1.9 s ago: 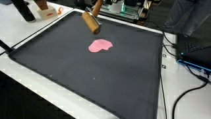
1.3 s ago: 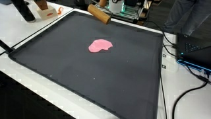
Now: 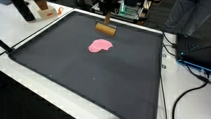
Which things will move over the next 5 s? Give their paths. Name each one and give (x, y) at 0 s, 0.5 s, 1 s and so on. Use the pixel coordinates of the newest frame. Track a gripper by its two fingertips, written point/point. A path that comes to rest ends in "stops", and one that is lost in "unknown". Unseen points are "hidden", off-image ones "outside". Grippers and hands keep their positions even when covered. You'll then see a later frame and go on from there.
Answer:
wooden hand roller: (106, 25) (105, 30) (103, 34) (102, 35) (101, 36) (101, 37) (101, 37) (102, 37) (101, 37) (99, 41) (98, 43)
gripper: (104, 15)/(107, 8) (102, 23)/(104, 17) (100, 26)/(102, 20) (97, 29)/(99, 23) (94, 32)/(97, 26) (93, 34)/(96, 28) (93, 34)/(96, 28) (93, 34)/(96, 29) (93, 34)/(96, 29) (90, 36)/(93, 32) (87, 38)/(92, 34)

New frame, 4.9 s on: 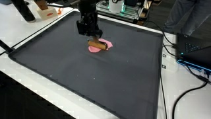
wooden hand roller: (97, 43) (98, 41) (100, 39) (98, 42) (97, 43) (96, 34) (100, 20) (100, 20) (102, 21) (119, 26) (121, 32)
gripper: (88, 38)/(92, 33) (88, 38)/(92, 33) (91, 34)/(95, 30) (87, 37)/(92, 33) (87, 36)/(92, 32) (84, 22)/(90, 19) (90, 2)/(96, 2) (90, 1)/(96, 1) (92, 2)/(98, 2) (120, 10)/(122, 8) (127, 25)/(127, 20)

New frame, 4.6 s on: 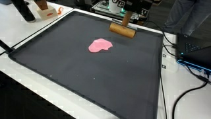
wooden hand roller: (123, 27) (121, 33) (119, 39) (116, 45) (113, 45) (109, 47) (103, 49) (98, 51) (90, 53) (86, 47) (84, 41)
gripper: (124, 13)/(125, 10) (127, 28)/(126, 22) (125, 36)/(125, 29) (121, 41)/(121, 35) (117, 43)/(118, 36) (110, 42)/(113, 36) (100, 40)/(106, 35) (86, 40)/(95, 36) (72, 40)/(83, 37) (70, 34)/(81, 33) (69, 27)/(79, 26)

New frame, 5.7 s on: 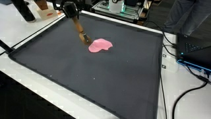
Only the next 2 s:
wooden hand roller: (83, 33) (84, 30) (88, 25) (94, 18) (99, 13)
gripper: (68, 21)/(78, 20) (70, 17)/(79, 17) (74, 11)/(82, 12) (82, 1)/(89, 2) outside

